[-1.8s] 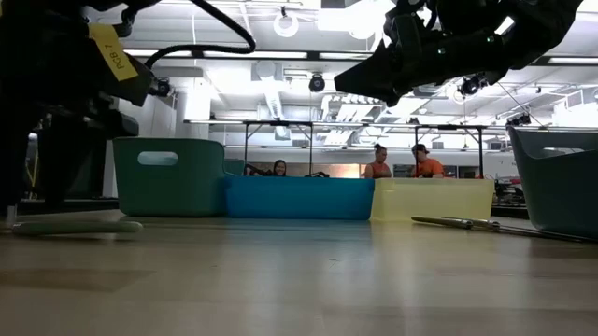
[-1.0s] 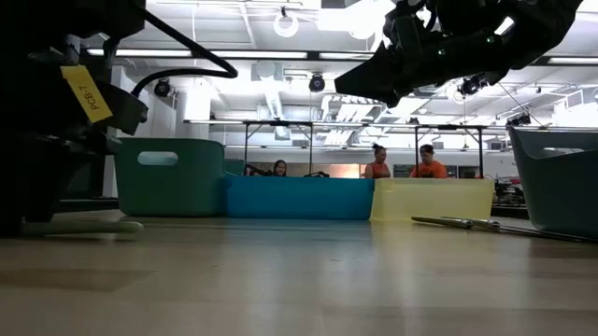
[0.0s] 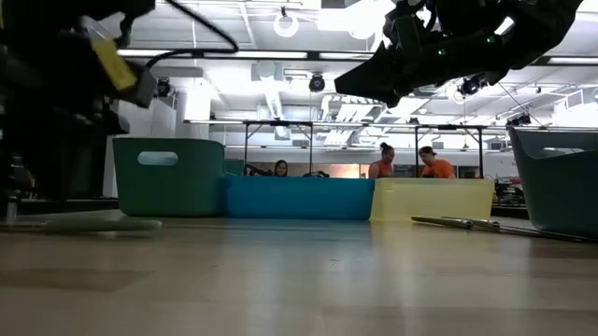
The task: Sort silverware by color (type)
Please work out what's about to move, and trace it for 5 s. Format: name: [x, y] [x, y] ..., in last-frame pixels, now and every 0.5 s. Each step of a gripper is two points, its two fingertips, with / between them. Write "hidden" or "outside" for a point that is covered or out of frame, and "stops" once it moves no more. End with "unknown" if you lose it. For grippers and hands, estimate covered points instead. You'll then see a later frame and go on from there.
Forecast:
green-handled knife: [45, 226] [44, 226] [43, 226] [43, 229] [47, 229] [75, 206] [140, 125] [215, 63] [224, 65] [241, 78] [259, 92]
robot's left gripper: [59, 200]/[59, 200] [75, 188]/[65, 187] [68, 225]/[25, 234] [59, 243]/[54, 244] [62, 238]/[57, 240] [84, 209]/[80, 210] [153, 124]/[151, 124] [230, 41]/[229, 39] [226, 52]/[226, 50] [241, 65]/[241, 63] [263, 83]/[264, 82]
robot's right gripper: [334, 83]/[335, 88] [334, 83]/[335, 88] [334, 84]/[335, 89] [335, 84]/[335, 89] [335, 84]/[335, 89] [335, 84]/[335, 89] [335, 84]/[335, 89] [333, 75]/[334, 80] [332, 65]/[332, 71] [320, 54]/[322, 63] [263, 46]/[269, 64]

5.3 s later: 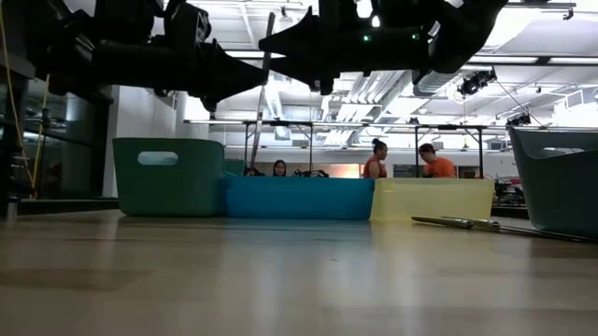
green-handled knife: [263, 93] [265, 101] [278, 111] [301, 108] [314, 100] [313, 97] [382, 98] [500, 100] [593, 102] hidden hidden
robot's left gripper: [266, 78]/[266, 76] [269, 87]/[269, 86] [269, 87]/[270, 80] [244, 66]/[243, 56] [226, 53]/[224, 42] [226, 58]/[224, 48] [226, 60]/[224, 50] [225, 67]/[224, 57] stops
robot's right gripper: [261, 44]/[267, 62] [263, 52]/[267, 61] [266, 69]/[268, 73] [296, 67]/[298, 70] [306, 58]/[308, 62] [306, 57]/[307, 60] [326, 6]/[326, 13] [493, 26]/[495, 32] outside outside outside

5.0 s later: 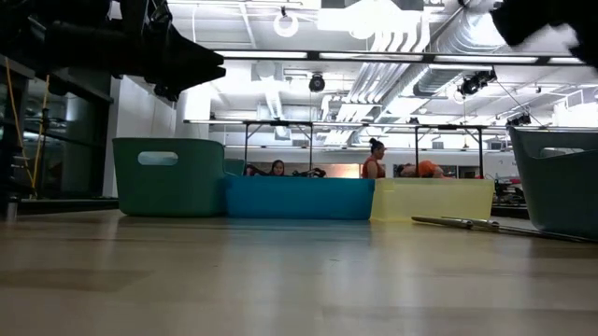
green-handled knife: [495, 229] [495, 229] [495, 229] [495, 229] [493, 228] [488, 228] [481, 227] [439, 226] [381, 224] [366, 231] [366, 231]
robot's right gripper: outside [433, 54]/[447, 69] [434, 154]/[445, 155] [463, 211]/[471, 208] [457, 229]/[471, 227] [460, 229]/[466, 228] [457, 229]/[460, 229] [417, 226]/[419, 227] [358, 201]/[359, 202] [315, 161]/[315, 162] [318, 162]/[329, 171]

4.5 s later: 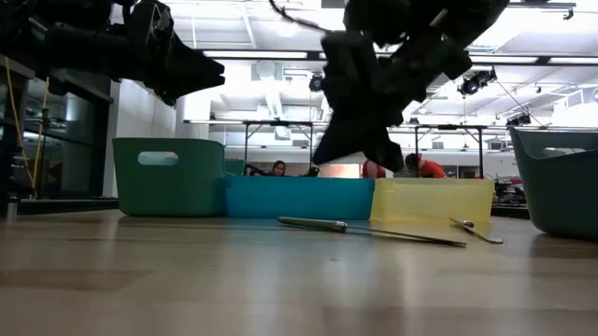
green-handled knife: [366, 231] [366, 231] [366, 231] [367, 231] [369, 228] [369, 228] [369, 228] [363, 227] [323, 226] [276, 224] [266, 224]
robot's left gripper: [224, 79]/[224, 70] [224, 80]/[224, 71] [224, 80]/[224, 71] [224, 80]/[224, 71] [224, 80]/[224, 71] [224, 80]/[224, 71] [224, 80]/[224, 71] [224, 76]/[223, 65] [209, 45]/[205, 31] [188, 31]/[183, 15] [190, 37]/[186, 21]
robot's right gripper: [315, 161]/[315, 162] [318, 162]/[329, 171] [323, 224]/[337, 223] [339, 235]/[352, 234] [351, 237]/[353, 236] [351, 237]/[354, 237] [351, 237]/[354, 237] [340, 231]/[342, 230] [295, 170]/[297, 170] [288, 140]/[288, 140] [253, 139]/[257, 142]

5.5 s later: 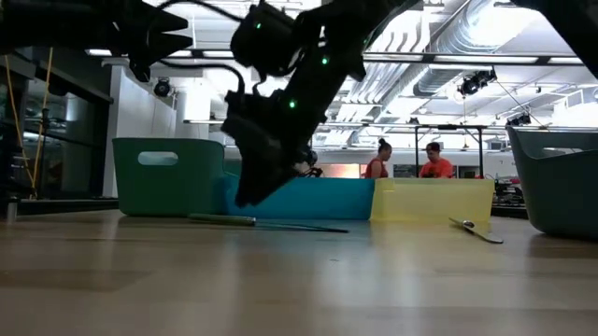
green-handled knife: [266, 224] [268, 223] [270, 222] [268, 221] [268, 221] [307, 221] [315, 224] stops
green plastic basket: [174, 177] [174, 177] [174, 177] [174, 177] [174, 177] [174, 177] [174, 177] [174, 177] [174, 176] [171, 174] [155, 172]
robot's left gripper: [192, 40]/[188, 25] [192, 40]/[188, 25] [192, 40]/[188, 25] [192, 40]/[188, 25] [192, 40]/[188, 26] [192, 41]/[187, 26] [192, 41]/[187, 26] [192, 42]/[187, 27] [214, 98]/[213, 98] [242, 160]/[242, 160] [247, 146]/[247, 146]
robot's right gripper: [239, 199]/[250, 199] [242, 224]/[254, 222] [261, 232]/[265, 231] [264, 235]/[266, 234] [265, 235]/[267, 235] [292, 220]/[293, 220] [306, 208]/[306, 208] [302, 203]/[303, 203] [345, 184]/[345, 183] [347, 173]/[348, 174] [339, 169]/[340, 169]

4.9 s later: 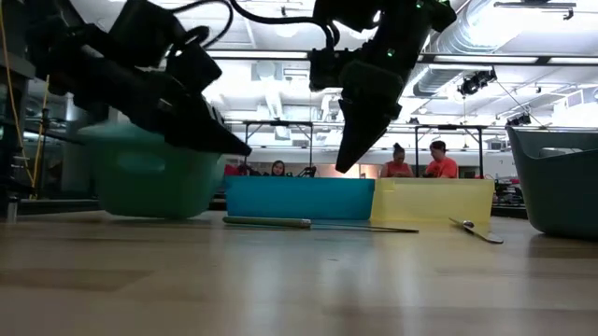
robot's left gripper: [249, 152]/[249, 152] [249, 123]/[249, 123] [257, 172]/[257, 172] [265, 147]/[265, 147] [275, 94]/[275, 94] [263, 159]/[263, 159] [245, 191]/[245, 191] [240, 215]/[240, 215] [235, 225]/[235, 225] [234, 223]/[234, 223] [233, 220]/[233, 220]
robot's right gripper: [339, 169]/[340, 169] [343, 170]/[344, 170] [357, 160]/[359, 160] [361, 158]/[363, 158] [371, 154]/[372, 153] [374, 153]/[376, 152] [378, 154]/[379, 153] [384, 155]/[385, 154] [391, 179]/[391, 180] [372, 197]/[375, 203] [373, 228]/[378, 235]

